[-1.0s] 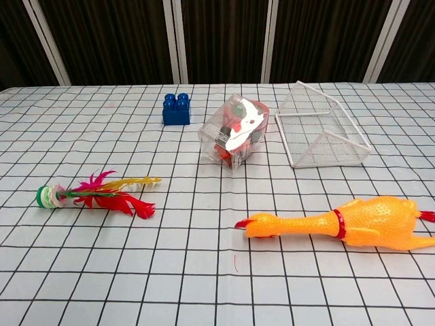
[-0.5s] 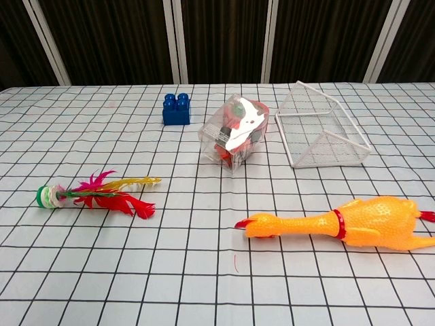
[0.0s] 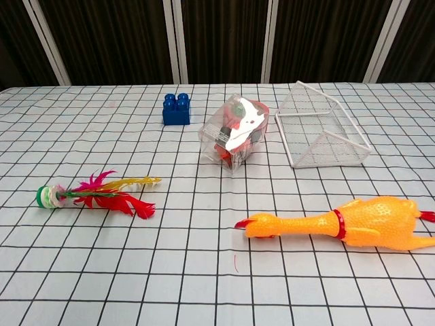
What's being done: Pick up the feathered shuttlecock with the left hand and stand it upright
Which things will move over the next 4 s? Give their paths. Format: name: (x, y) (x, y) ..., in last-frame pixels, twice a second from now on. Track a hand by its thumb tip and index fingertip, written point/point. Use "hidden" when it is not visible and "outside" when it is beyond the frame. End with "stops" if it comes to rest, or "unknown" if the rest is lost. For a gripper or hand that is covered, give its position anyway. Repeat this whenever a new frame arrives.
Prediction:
feathered shuttlecock: (99, 196) (99, 196) (99, 196) (99, 196) (101, 194) (95, 159) (92, 149) (83, 161) (58, 159)
left robot hand: outside (32, 197)/(48, 165) (100, 200)/(106, 183) (101, 199)/(103, 190) (99, 186)/(98, 180) (81, 151)/(79, 145) (70, 141)/(69, 133) (67, 160)/(65, 149) (18, 159)/(0, 136)

